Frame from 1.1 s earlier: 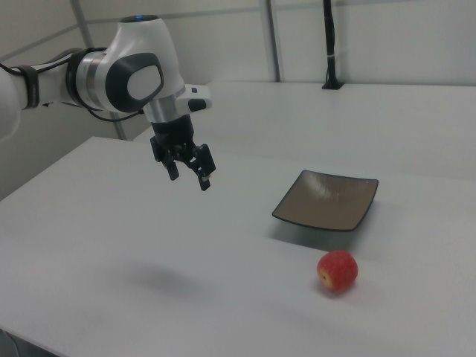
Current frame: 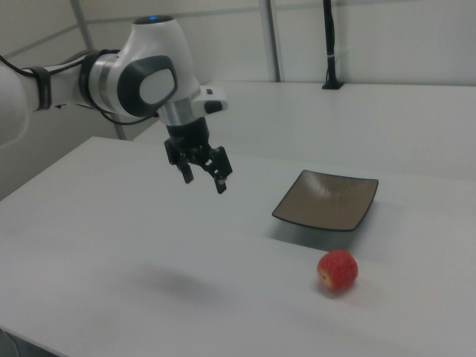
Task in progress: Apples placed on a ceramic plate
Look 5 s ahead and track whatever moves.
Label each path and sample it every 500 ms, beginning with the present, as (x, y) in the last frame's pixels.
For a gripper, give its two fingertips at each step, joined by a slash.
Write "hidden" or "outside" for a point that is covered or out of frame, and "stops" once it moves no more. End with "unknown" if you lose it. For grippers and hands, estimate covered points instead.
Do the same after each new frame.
red apple: (338, 271) (338, 271) (338, 271) (338, 271) (338, 271) (340, 271) (338, 245) (336, 207) (328, 191) (320, 189) (323, 198)
gripper: (222, 191)/(192, 182) (264, 208)/(234, 198) (302, 230)/(271, 218) (333, 248)/(301, 235) (346, 266)/(314, 254) (349, 272)/(326, 265) (360, 236)/(337, 228) (340, 206)/(322, 197) (343, 202)/(324, 189) (342, 204)/(319, 190) (305, 214)/(279, 206)

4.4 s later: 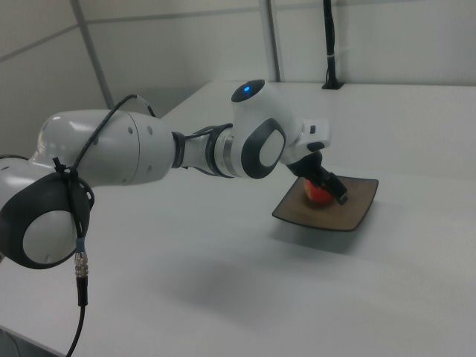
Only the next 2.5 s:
red apple: (320, 187) (323, 196) (326, 205) stops
gripper: (343, 201)/(320, 187) (317, 212)/(291, 203) (269, 213)/(242, 206) (218, 198)/(190, 188) (207, 195)/(178, 185) (209, 199)/(180, 189)

